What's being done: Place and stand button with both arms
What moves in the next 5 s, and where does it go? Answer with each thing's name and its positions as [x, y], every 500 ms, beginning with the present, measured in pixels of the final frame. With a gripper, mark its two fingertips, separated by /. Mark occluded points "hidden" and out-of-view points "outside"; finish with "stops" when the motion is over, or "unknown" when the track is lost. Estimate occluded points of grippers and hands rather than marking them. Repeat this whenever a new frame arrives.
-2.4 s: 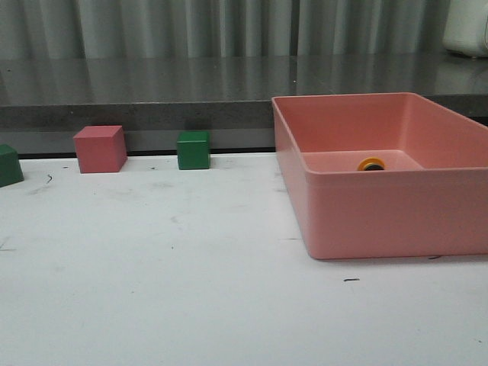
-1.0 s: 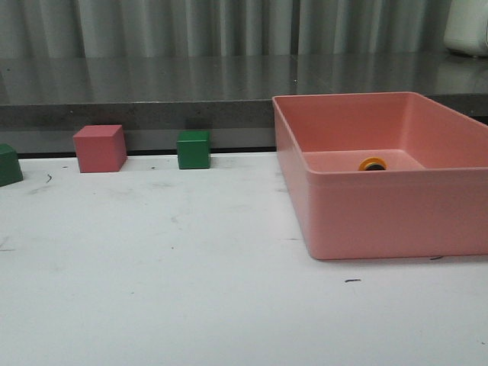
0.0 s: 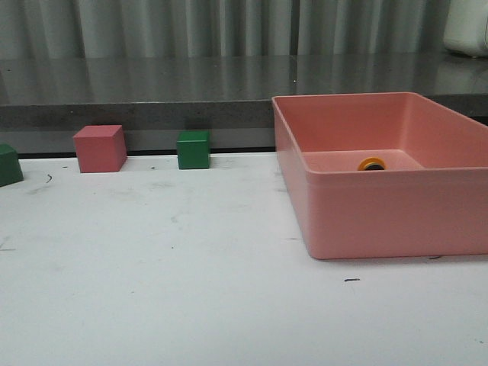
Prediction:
yellow-capped push button: [377, 181] [377, 181] [377, 181] [377, 181] [379, 181] [378, 125] [273, 60] [113, 100] [132, 192] [151, 218] [149, 222]
robot's right gripper: outside outside [375, 96]/[432, 100] [352, 165]/[403, 166] [358, 193]/[394, 194] [361, 151]/[389, 152] [257, 45]/[288, 49] [69, 106]/[110, 111] [111, 206]/[146, 204] [130, 231]/[163, 229] [115, 212]/[162, 211]

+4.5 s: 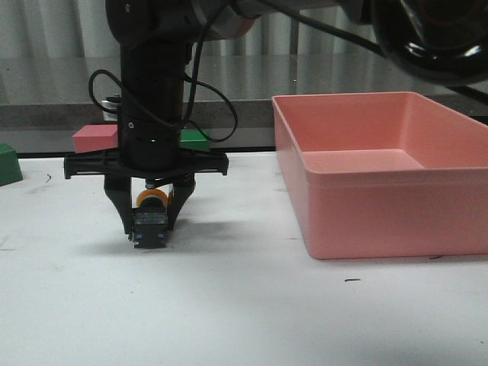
robot's left gripper: outside outside outside outside outside outside outside outside outside [49, 86]/[105, 82] [113, 189]/[166, 174]
robot's right gripper: [130, 231]/[163, 230] [114, 210]/[161, 209] [107, 74]/[109, 74] outside outside outside outside stops

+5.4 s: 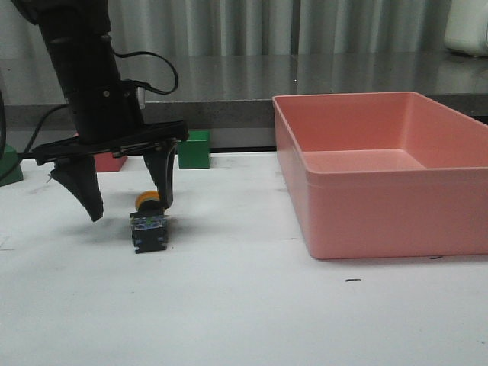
yellow-capped push button: [149, 222] [149, 222] [143, 208] [138, 167] [115, 170] [110, 179] [106, 188] [103, 198] [98, 209] stops
robot's left gripper: [110, 223]/[163, 214] [116, 242]/[168, 233] [134, 221]/[163, 216] [131, 176]/[158, 174] [117, 180]/[142, 180] [111, 184]/[134, 191] [113, 198]/[136, 205] [114, 209]/[137, 217] [99, 222]/[131, 234] [102, 180]/[144, 193] [8, 57]/[59, 56]

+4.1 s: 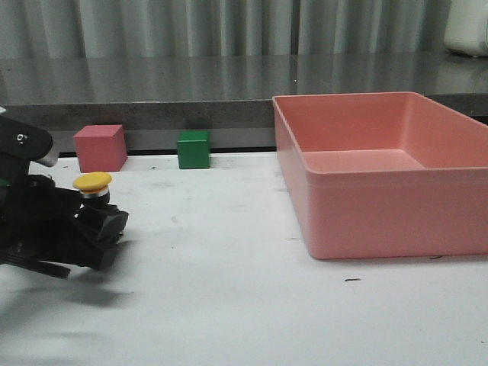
robot's left gripper: [97, 225]/[132, 238] [102, 160]/[146, 173] outside/[20, 23] outside stops

